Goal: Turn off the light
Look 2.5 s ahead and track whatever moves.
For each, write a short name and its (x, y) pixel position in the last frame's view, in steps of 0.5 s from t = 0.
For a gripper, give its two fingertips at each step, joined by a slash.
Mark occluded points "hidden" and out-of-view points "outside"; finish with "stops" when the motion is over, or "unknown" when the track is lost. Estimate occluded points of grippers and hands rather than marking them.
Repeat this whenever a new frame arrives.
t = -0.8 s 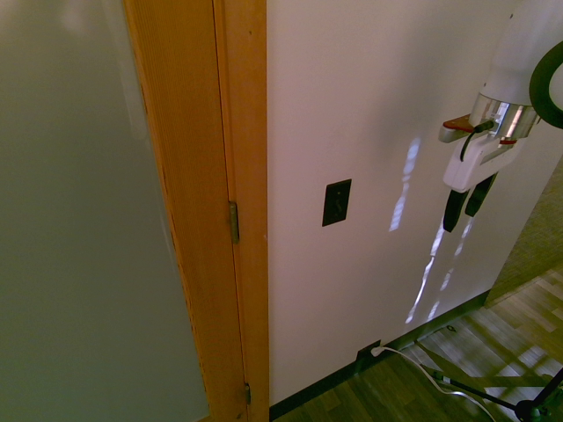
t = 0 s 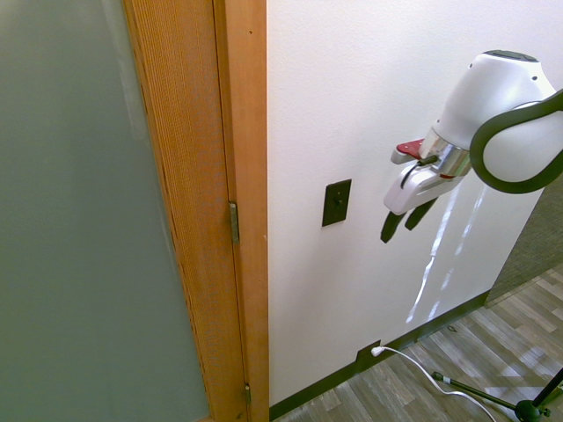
robot gripper: (384, 242)/(408, 229) (343, 218)/(371, 209) (334, 212)/(357, 206) (334, 209)/(350, 206) (337, 208)/(345, 207) (338, 213)/(343, 211)

